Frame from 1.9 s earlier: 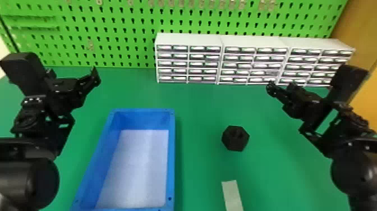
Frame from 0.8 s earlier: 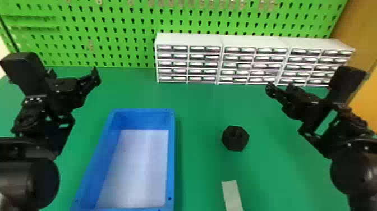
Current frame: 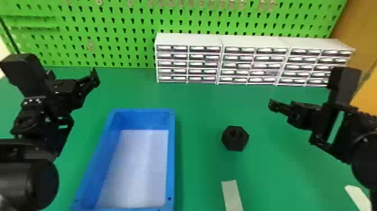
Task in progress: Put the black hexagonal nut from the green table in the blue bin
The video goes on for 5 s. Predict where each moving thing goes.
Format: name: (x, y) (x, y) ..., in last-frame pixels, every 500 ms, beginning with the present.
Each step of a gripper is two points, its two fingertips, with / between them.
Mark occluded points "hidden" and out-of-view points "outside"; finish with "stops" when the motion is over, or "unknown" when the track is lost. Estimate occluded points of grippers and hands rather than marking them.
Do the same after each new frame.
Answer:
robot's right gripper: (269, 101)/(288, 103) (271, 128)/(291, 130) (283, 125)/(306, 126) (276, 127)/(298, 128) (268, 129)/(289, 129) (262, 130)/(283, 129) (261, 130)/(281, 129) (261, 130)/(281, 129) (261, 129)/(282, 129) (259, 129)/(279, 128) (251, 129)/(270, 127)

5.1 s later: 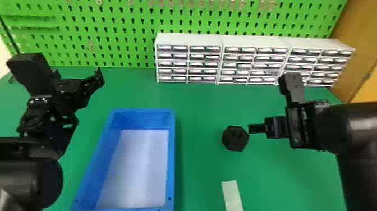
robot's right gripper: (249, 129)/(268, 127) (244, 133)/(262, 130) (233, 130)/(249, 127) (222, 130)/(238, 126) (218, 134)/(233, 131) (217, 134)/(233, 130) (217, 136)/(232, 132) (217, 138)/(232, 133) (216, 141)/(231, 136) (215, 142)/(230, 138) (218, 141)/(225, 139)

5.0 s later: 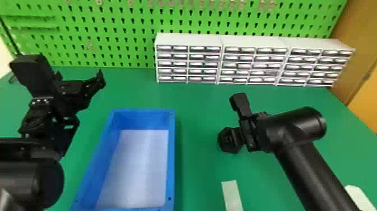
black hexagonal nut: (231, 140) (230, 140) (237, 134) (242, 108) (234, 86) (204, 86) (173, 96) (146, 106) (137, 116) (138, 124) (129, 141)
robot's right gripper: (218, 141)/(225, 139) (218, 141)/(224, 139) (226, 134)/(231, 133) (233, 106)/(238, 105) (226, 81)/(231, 81) (191, 80)/(196, 80) (156, 93)/(161, 93) (133, 106)/(139, 104) (124, 114)/(129, 112) (123, 120)/(139, 115) (123, 126)/(143, 121)

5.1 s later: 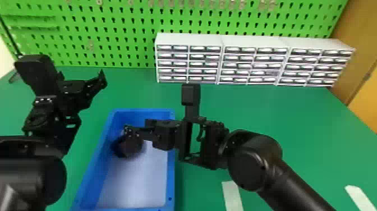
black hexagonal nut: (127, 145) (134, 150) stops
robot's left gripper: (59, 72)/(98, 71) (59, 72)/(98, 70) (58, 74)/(97, 72) (55, 75)/(95, 73) (53, 79)/(93, 77) (55, 80)/(93, 77) (54, 82)/(93, 79) (53, 82)/(91, 78) (58, 85)/(96, 81) (65, 94)/(100, 88) (67, 93)/(101, 87)
robot's right gripper: (123, 128)/(143, 122) (126, 123)/(144, 119) (144, 112)/(161, 109) (173, 101)/(189, 100) (208, 98)/(223, 100) (242, 102)/(258, 105) (269, 102)/(285, 107) (284, 101)/(300, 107) stops

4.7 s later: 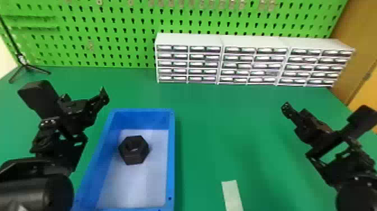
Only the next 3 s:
robot's right gripper: (285, 103)/(300, 109) (282, 101)/(298, 107) (278, 101)/(294, 106) (278, 98)/(294, 103) (276, 98)/(293, 102) stops

